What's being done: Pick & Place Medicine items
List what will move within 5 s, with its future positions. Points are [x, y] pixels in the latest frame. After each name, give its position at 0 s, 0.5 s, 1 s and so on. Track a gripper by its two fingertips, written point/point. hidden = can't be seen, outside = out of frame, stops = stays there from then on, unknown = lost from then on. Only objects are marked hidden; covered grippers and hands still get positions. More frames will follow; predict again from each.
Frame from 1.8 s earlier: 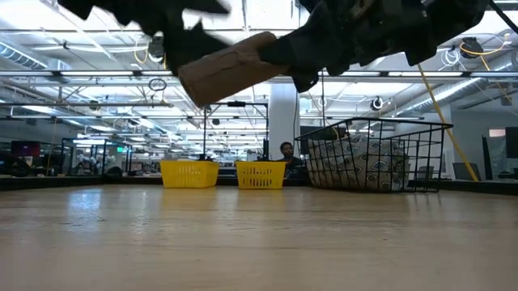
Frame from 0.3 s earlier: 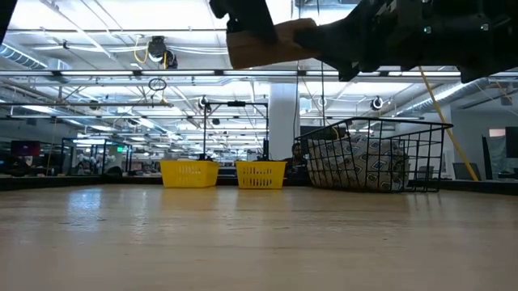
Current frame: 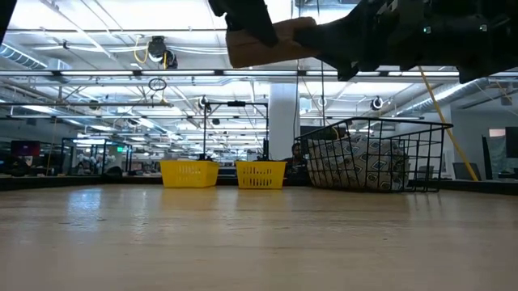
tan bandage roll: [272, 43] [272, 53] [265, 100] [269, 132] [271, 159] [271, 168] stops
robot's left gripper: [272, 57]/[271, 46] [271, 61]/[271, 58] [270, 102]/[273, 100] [271, 152]/[274, 150] [264, 157]/[280, 144] [271, 106]/[279, 76] [191, 21]/outside [159, 47]/[153, 25] [142, 72]/[138, 55] [143, 75]/[130, 50] [145, 76]/[132, 56]
robot's right gripper: [293, 44]/[292, 47] [332, 27]/[328, 40] [373, 19]/[366, 31] [374, 24]/[367, 34] [374, 30]/[366, 41] [374, 32]/[366, 43] [388, 26]/[381, 42] outside/[386, 9] [391, 5]/[386, 17] [392, 12]/[389, 23] [400, 35]/[391, 46]

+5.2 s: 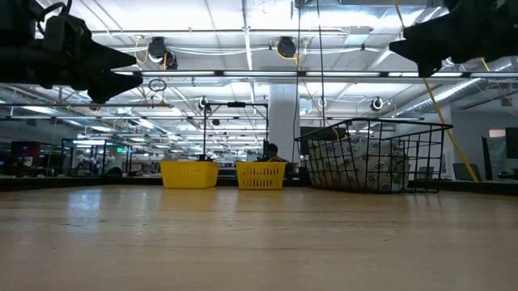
robot's left gripper: [145, 80]/[136, 61] [143, 95]/[134, 78] stops
robot's right gripper: [404, 37]/[394, 49] [420, 66]/[404, 75] [424, 78]/[407, 88] stops

